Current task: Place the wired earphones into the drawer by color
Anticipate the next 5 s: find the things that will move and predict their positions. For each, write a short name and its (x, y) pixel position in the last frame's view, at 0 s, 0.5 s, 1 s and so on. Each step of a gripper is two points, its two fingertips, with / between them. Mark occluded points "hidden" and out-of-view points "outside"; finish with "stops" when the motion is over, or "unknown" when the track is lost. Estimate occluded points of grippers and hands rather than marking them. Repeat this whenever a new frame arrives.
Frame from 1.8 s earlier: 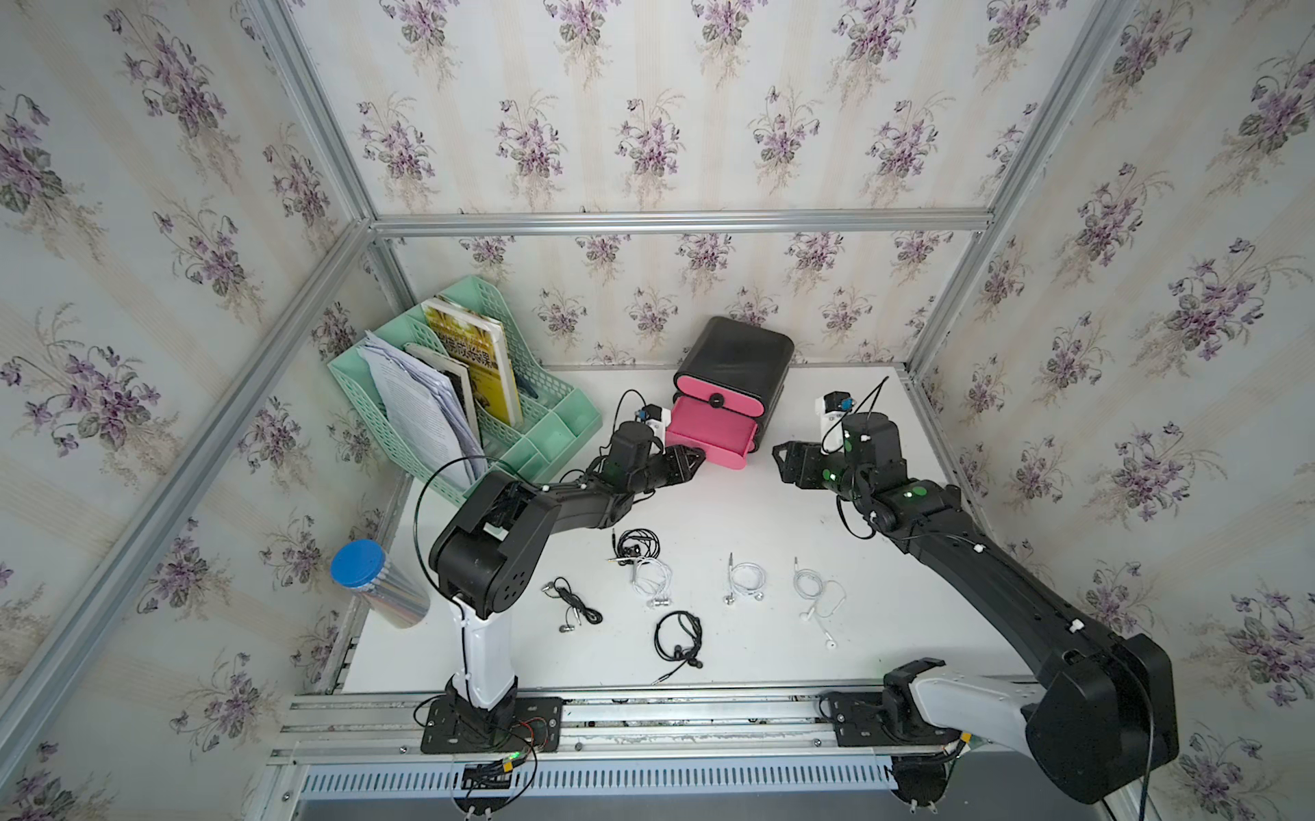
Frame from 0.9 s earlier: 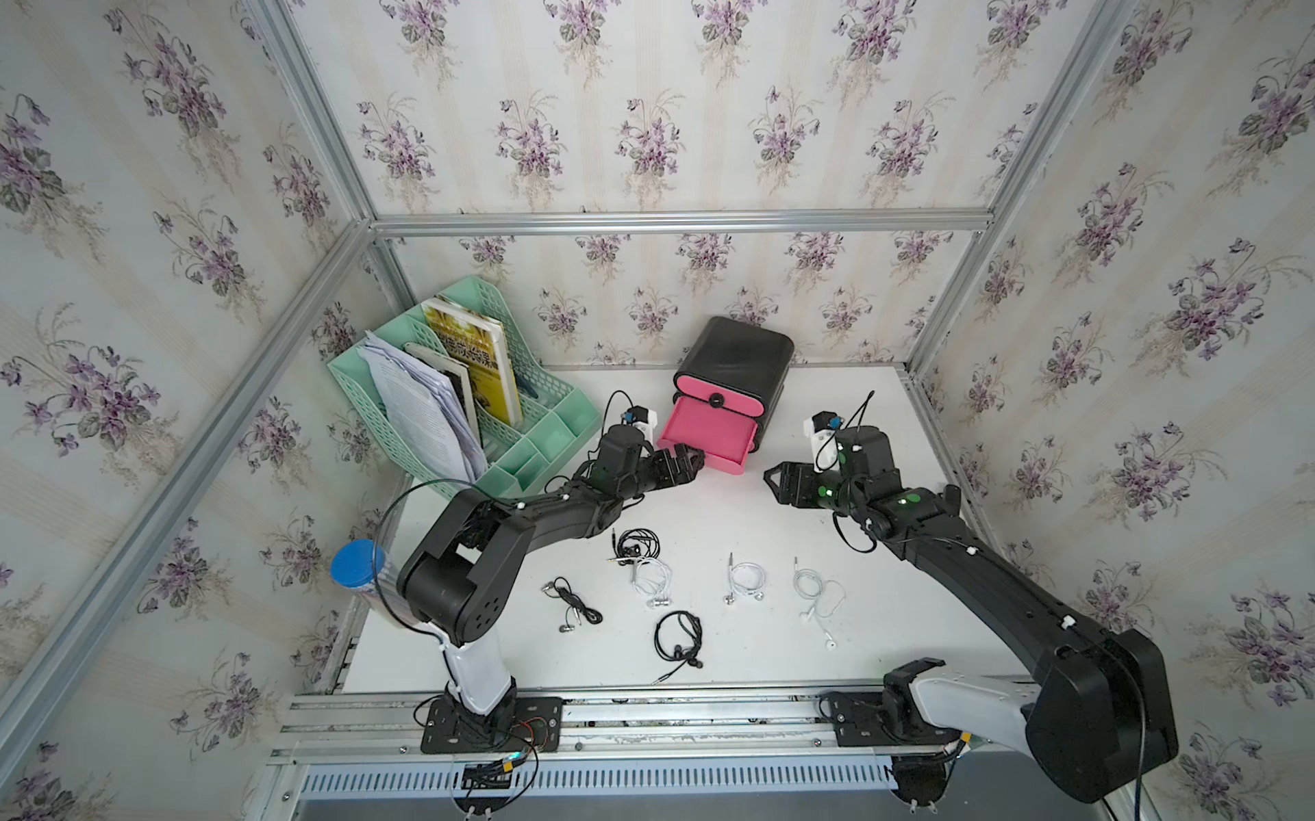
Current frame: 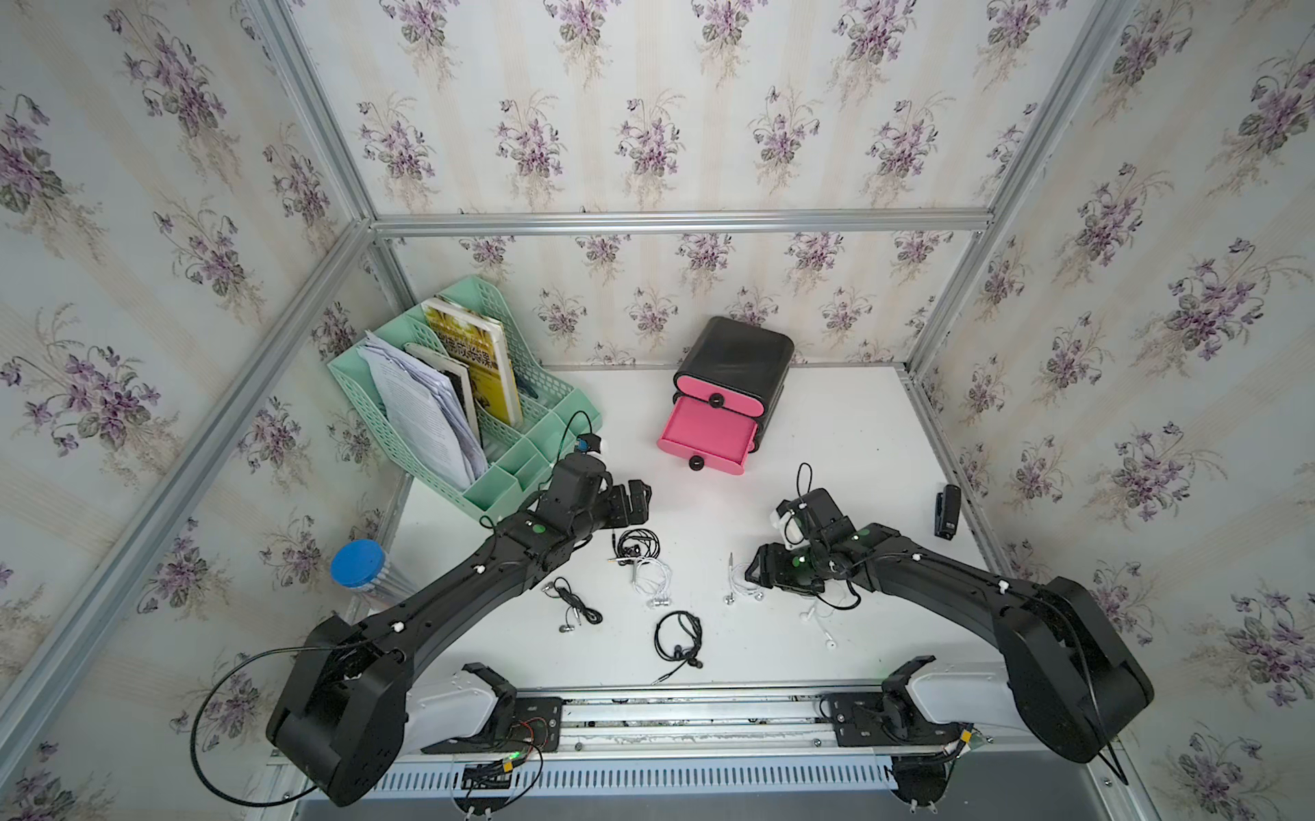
white wired earphones: (746, 579) (746, 579) (746, 574) (744, 501) (724, 442) (709, 426) (698, 420) (692, 427) stops
robot's right gripper: (746, 577)/(774, 582) (750, 579)/(765, 583) (756, 572)/(759, 573) (756, 495)/(759, 495) (735, 434)/(738, 434) (715, 410)/(718, 410) (704, 415)/(707, 415) (700, 423)/(703, 423) (696, 418)/(715, 416) (734, 474)/(781, 473) (787, 542)/(837, 561)

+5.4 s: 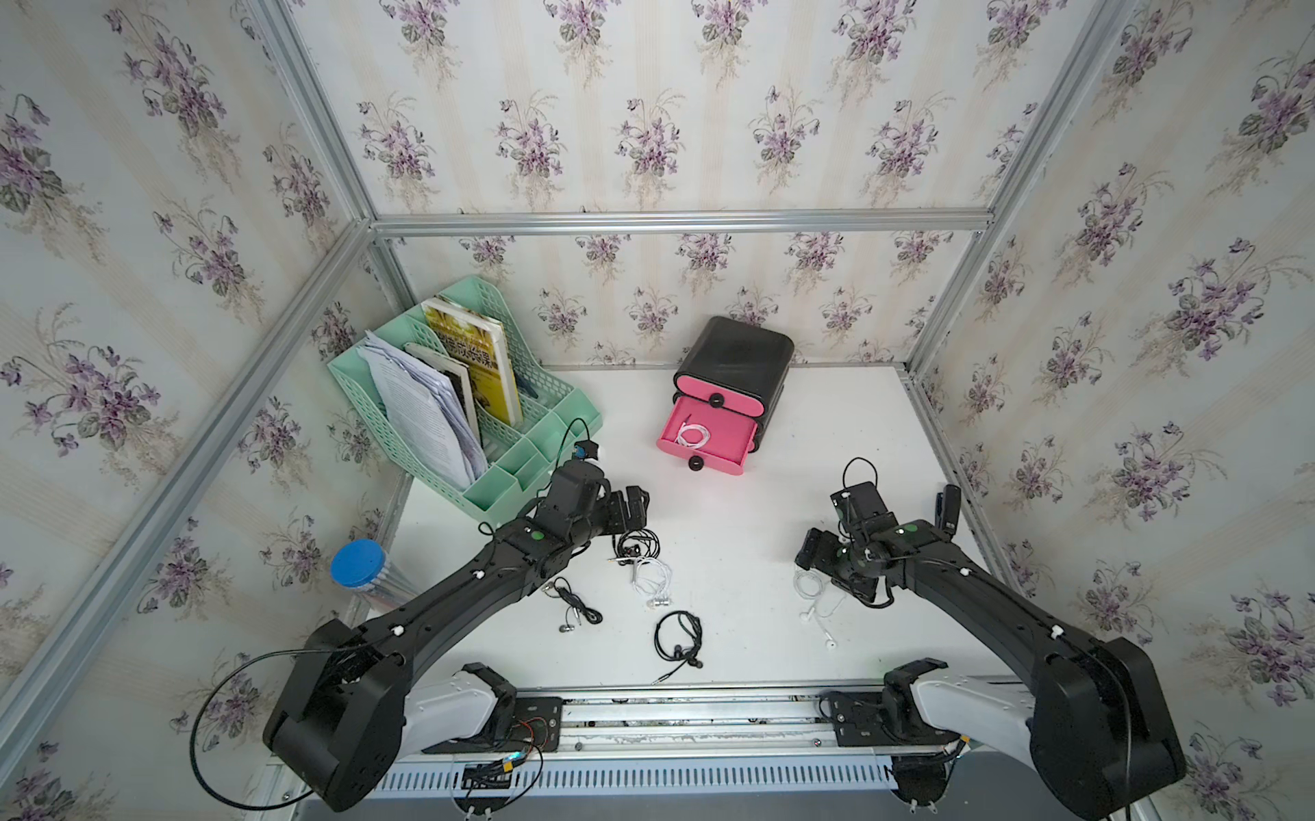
white wired earphones: (816, 595) (816, 595) (817, 599) (812, 565) (805, 522) (787, 472) (750, 443) (713, 421) (703, 421) stops
robot's right gripper: (798, 560)/(840, 583) (809, 580)/(834, 593) (815, 595)/(828, 602) (819, 593)/(823, 595) (813, 530)/(816, 531) (796, 469)/(799, 469) (750, 435)/(753, 434) (720, 414)/(723, 413) (712, 412)/(716, 412) (712, 416)/(716, 415) (717, 423)/(720, 423)

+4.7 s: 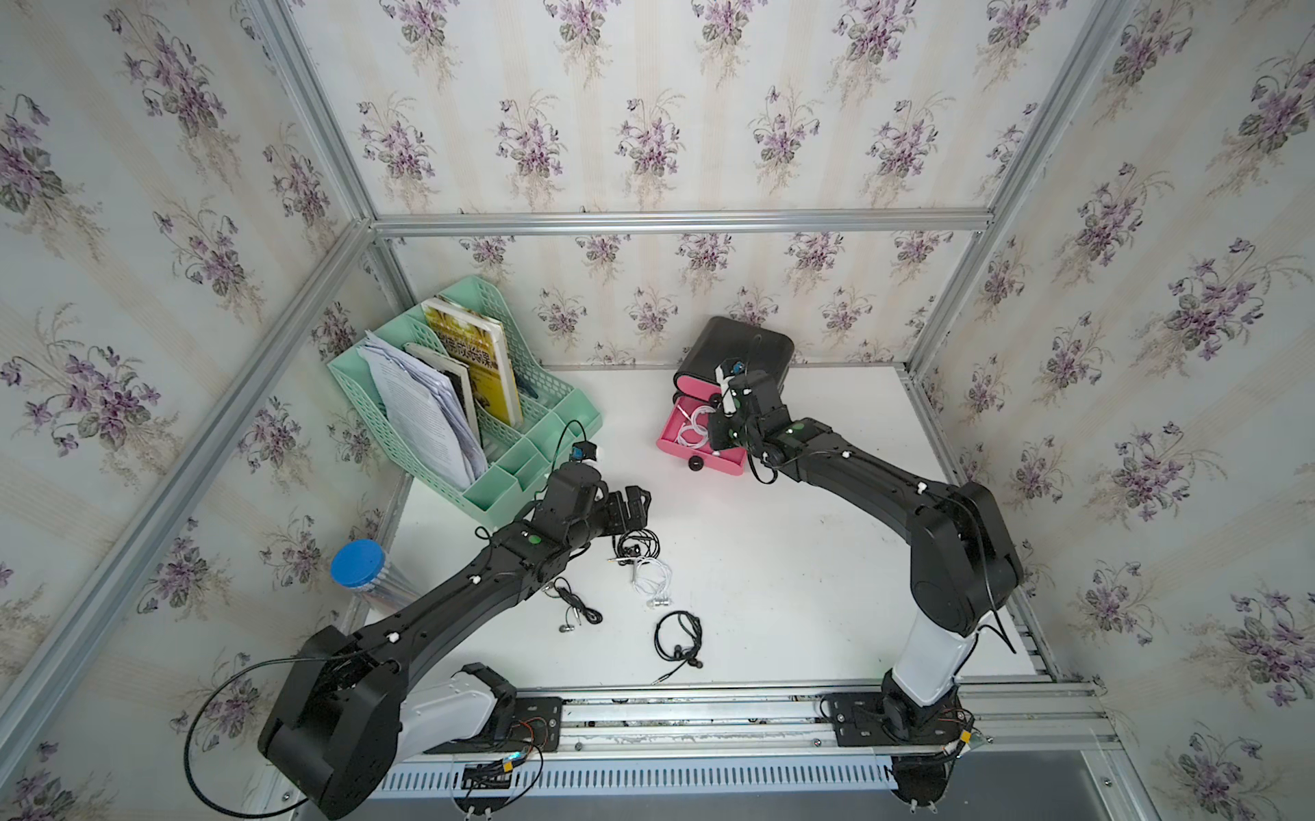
white wired earphones: (651, 581) (651, 581) (651, 581) (651, 581) (651, 581) (651, 581) (651, 581) (651, 581) (652, 581) (652, 576) (648, 553)
robot's left gripper: (604, 503)/(649, 496) (604, 503)/(649, 496) (604, 502)/(648, 496) (602, 504)/(647, 498) (602, 526)/(649, 523) (609, 569)/(658, 568) (620, 570)/(656, 571) (628, 574)/(651, 575) (635, 573)/(641, 573) (633, 567)/(637, 567) (630, 540)/(634, 540)
robot's right gripper: (713, 419)/(717, 418) (718, 428)/(721, 428) (713, 431)/(717, 430) (710, 426)/(725, 425) (731, 436)/(757, 433) (752, 452)/(803, 446) (767, 445)/(818, 443) stops

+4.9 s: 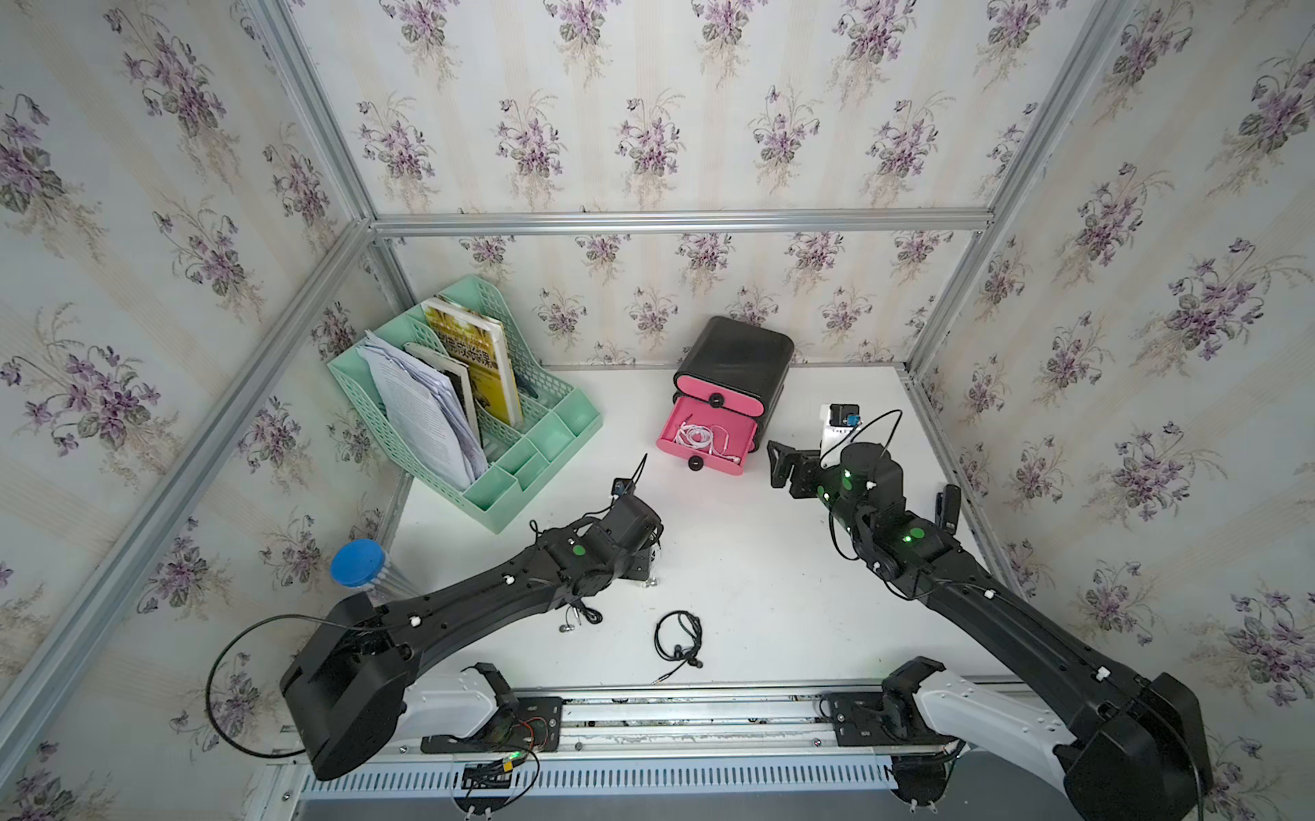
white wired earphones: (647, 562) (654, 523) (689, 462) (709, 433) stops
robot's left gripper: (631, 549)/(635, 549) (639, 504)/(643, 505) (667, 451)/(672, 452) (692, 421)/(696, 422) (701, 416)/(704, 416) (710, 417)/(713, 417) (700, 415)/(721, 416) (672, 426)/(715, 427) (635, 474)/(676, 461) (644, 474)/(679, 454) (647, 477)/(682, 456)

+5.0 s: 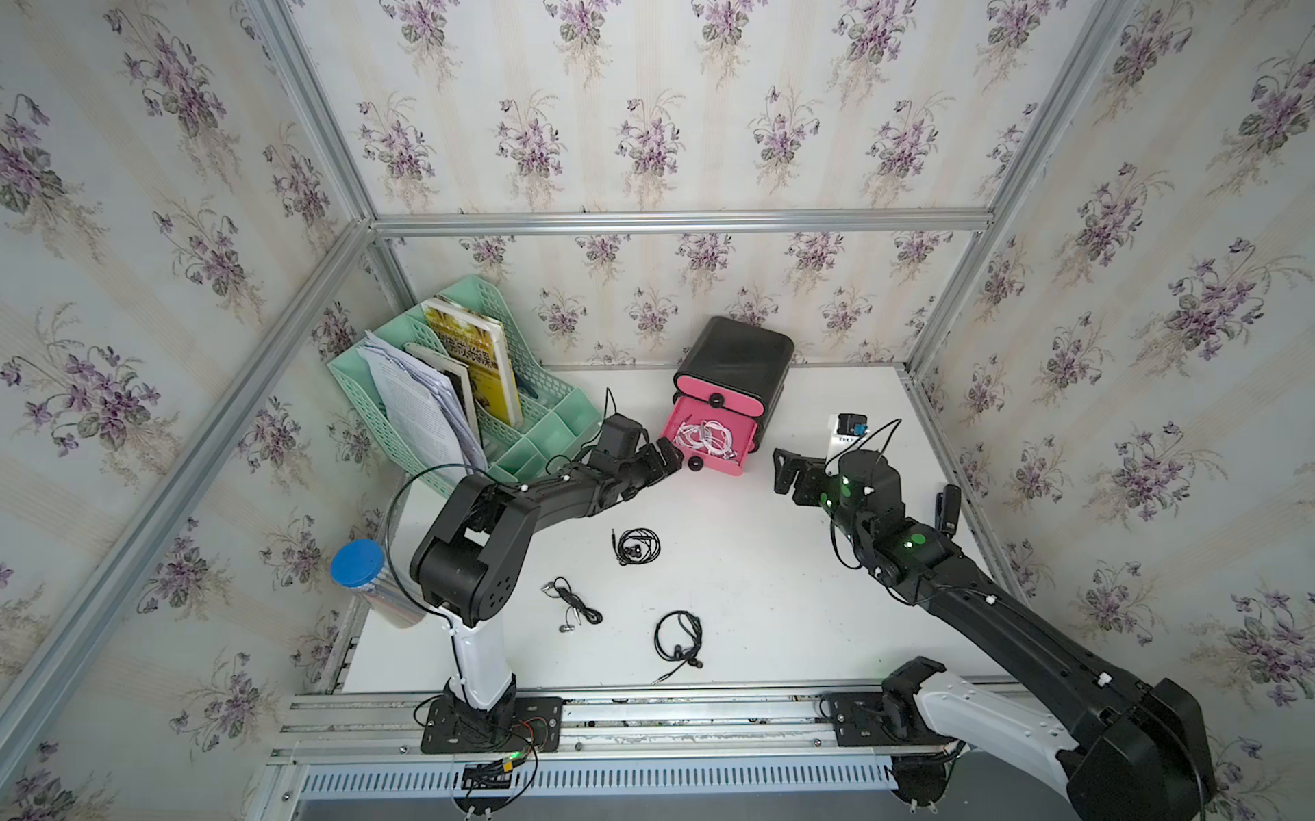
pink middle drawer: (709, 429) (711, 425) (715, 419) (717, 414) (718, 412) (719, 409) stops
white wired earphones: (692, 435) (694, 427) (699, 419) (701, 414) (701, 412) (702, 411) (703, 408) hidden hidden hidden hidden
white wired earphones: (703, 437) (705, 429) (709, 421) (711, 416) (711, 414) (713, 413) (713, 410) hidden hidden hidden hidden
white wired earphones: (717, 439) (719, 433) (721, 425) (723, 420) (724, 418) (725, 417) (727, 415) hidden hidden hidden hidden
robot's left gripper: (647, 477)/(682, 456) (655, 465)/(689, 444) (661, 453)/(694, 432) (666, 448)/(699, 427) (662, 453)/(695, 431) (664, 443)/(697, 422) (669, 438)/(701, 417) (673, 433)/(705, 412) (673, 436)/(703, 414) (681, 444)/(703, 428) (690, 443)/(706, 433)

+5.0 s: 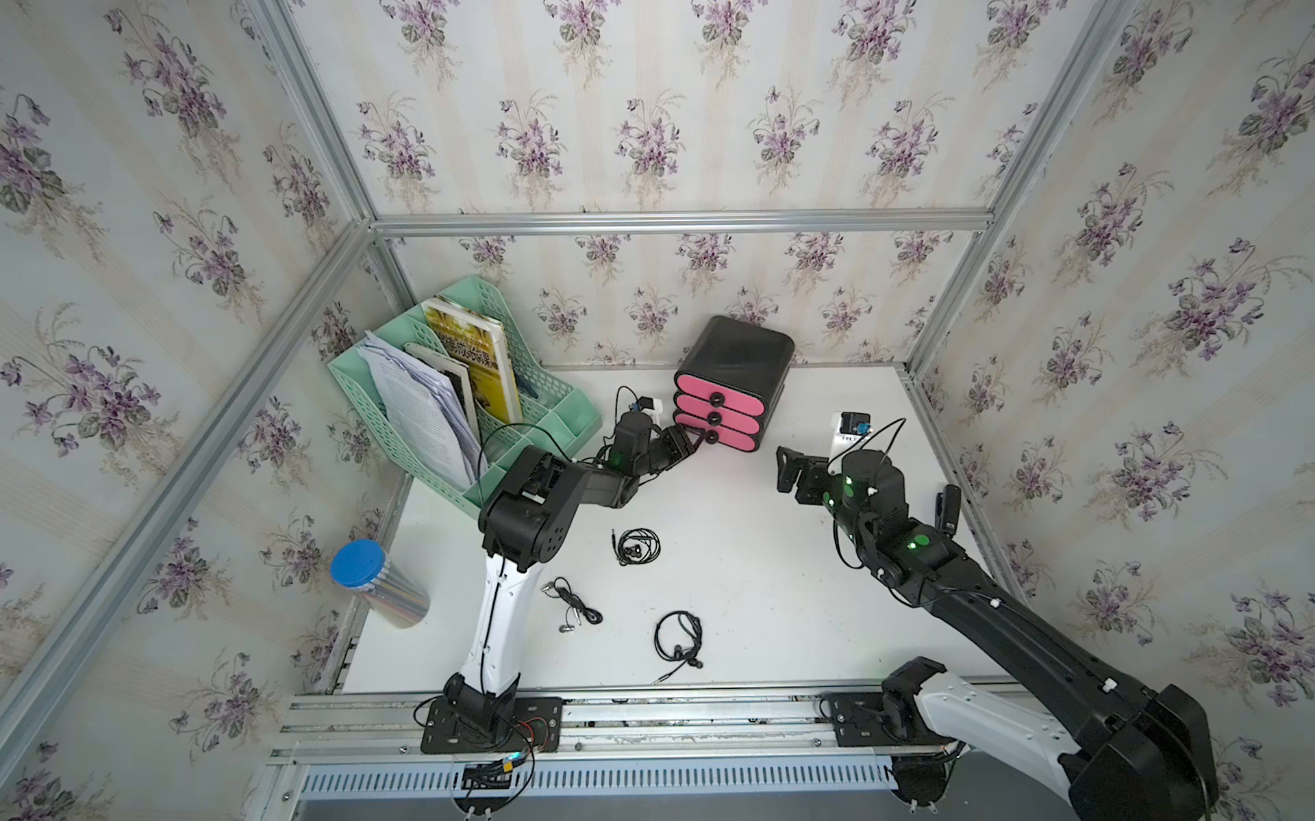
pink bottom drawer: (721, 421) (721, 421) (721, 421) (720, 422) (718, 426) (713, 435) (709, 441) stops
robot's left gripper: (690, 443)/(706, 433) (701, 442)/(714, 433) (709, 441)/(718, 435) (711, 439)/(719, 434) (706, 447)/(714, 442) (700, 459)/(708, 454) (696, 468)/(704, 462) (692, 474)/(701, 468) (683, 474)/(703, 462) (635, 476)/(675, 463) (589, 506)/(636, 496)
robot's right gripper: (779, 450)/(831, 454) (780, 450)/(832, 454) (780, 450)/(831, 454) (780, 450)/(832, 454) (780, 450)/(832, 454) (780, 450)/(832, 454) (780, 450)/(832, 455) (780, 451)/(832, 456) (775, 458)/(826, 459) (722, 530)/(756, 516) (691, 609)/(719, 594)

